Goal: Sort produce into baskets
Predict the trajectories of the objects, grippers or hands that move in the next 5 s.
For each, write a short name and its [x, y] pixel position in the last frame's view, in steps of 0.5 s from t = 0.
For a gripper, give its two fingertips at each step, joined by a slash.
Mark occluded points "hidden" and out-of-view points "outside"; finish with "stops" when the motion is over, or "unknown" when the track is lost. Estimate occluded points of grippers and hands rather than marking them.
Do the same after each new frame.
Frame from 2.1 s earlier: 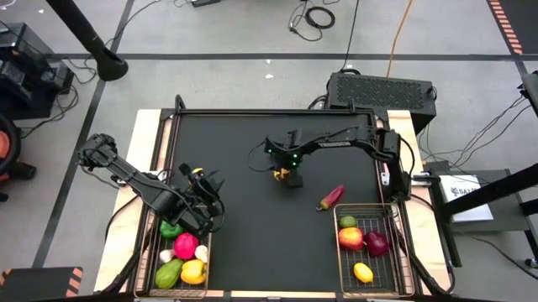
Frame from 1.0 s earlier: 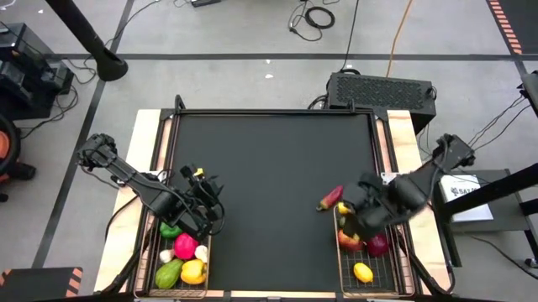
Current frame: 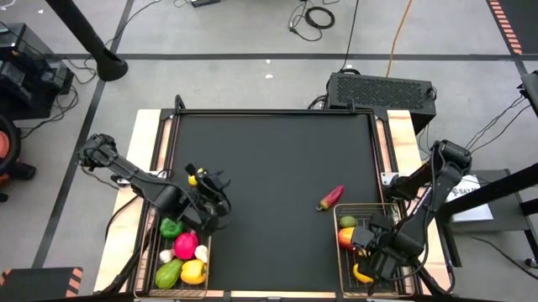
red chili pepper: [331, 198] [331, 198] [331, 198] [331, 198] [332, 198] [332, 198] [325, 195] [315, 192] [286, 198] [227, 213] [182, 231]
left gripper: [231, 180]/[224, 170] [259, 190]/[253, 178] [286, 200]/[281, 185] [314, 211]/[309, 193] [319, 210]/[315, 196] [324, 210]/[321, 199] [323, 207]/[320, 198] [320, 204]/[317, 197] [290, 205]/[289, 198] [227, 218]/[229, 211] [177, 236]/[184, 231]
right gripper: [366, 256]/[357, 247] [354, 235]/[352, 221] [343, 215]/[347, 196] [331, 195]/[342, 171] stops

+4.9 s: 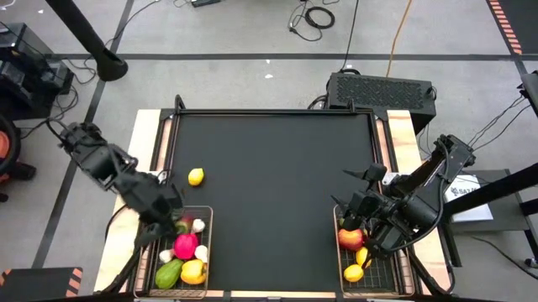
red chili pepper: [183, 226] [180, 241] hidden hidden hidden hidden [172, 251] stops
left gripper: [179, 232]/[185, 226] [172, 248]/[179, 245] [169, 258]/[177, 253] [168, 258]/[177, 253] [177, 244]/[186, 237] [193, 220]/[200, 212] [209, 197]/[214, 186] [200, 188]/[206, 173] [192, 185]/[199, 169] [194, 185]/[199, 169] [214, 182]/[217, 168]
right gripper: [331, 195]/[343, 170] [331, 195]/[343, 171] [330, 196]/[342, 171] [330, 196]/[341, 172] [329, 198]/[339, 173] [327, 200]/[338, 175] stops

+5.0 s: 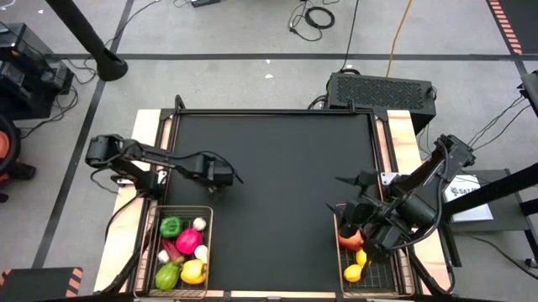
yellow lemon: hidden [254, 175] [273, 204] [297, 233] [314, 251] hidden [328, 253] [329, 251] [328, 249] [316, 251] [327, 248]
left gripper: [214, 182]/[217, 168] [255, 183]/[258, 169] [257, 187]/[261, 171] [258, 192]/[262, 175] [256, 201]/[260, 185] [257, 203]/[261, 187] [256, 205]/[261, 189] [256, 206]/[260, 190] [256, 206]/[260, 190] [252, 204]/[256, 188] [250, 203]/[254, 187]
right gripper: [324, 201]/[335, 176] [318, 226]/[313, 200] [300, 216]/[297, 193] [293, 217]/[289, 197] [306, 247]/[296, 229] [315, 263]/[304, 244] [324, 263]/[315, 243] [327, 260]/[320, 241] [326, 257]/[320, 241] [319, 257]/[312, 244] [331, 254]/[323, 241]

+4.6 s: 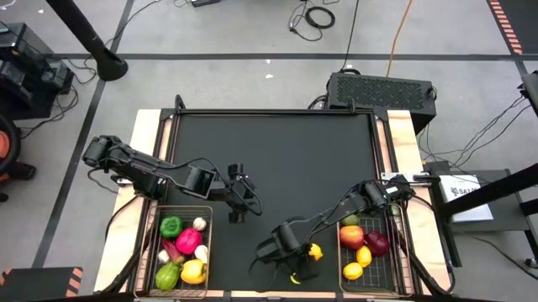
yellow lemon: [313, 252] [331, 247] [348, 242] [364, 239] hidden hidden [378, 222] stops
left gripper: [251, 204]/[256, 188] [250, 203]/[254, 187] [249, 202]/[253, 186] [249, 201]/[253, 186] [250, 201]/[253, 186] [250, 201]/[253, 186] [272, 189]/[269, 172] [270, 174]/[269, 161] [256, 171]/[256, 161] [240, 171]/[240, 165] [224, 171]/[224, 169]
right gripper: [317, 258]/[309, 245] [334, 253]/[327, 241] [352, 248]/[344, 236] [366, 245]/[360, 232] [371, 237]/[365, 223] [373, 234]/[366, 218] [353, 210]/[349, 186] [352, 185]/[352, 178] [346, 181]/[347, 178] [339, 182]/[340, 180] [332, 183]/[333, 182]

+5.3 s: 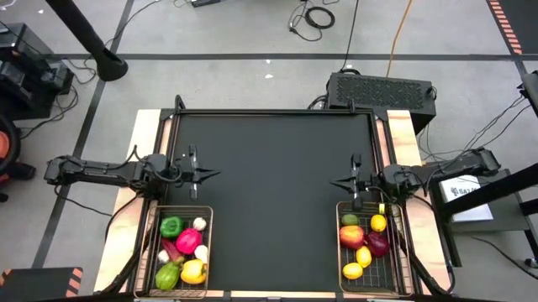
right gripper: [329, 183]/[330, 181] [329, 180]/[330, 179] [331, 179]/[332, 177] [335, 179]/[336, 177] [338, 180]/[338, 178] [338, 179]/[338, 178] [337, 178]/[338, 176] [336, 173]/[337, 172] stops

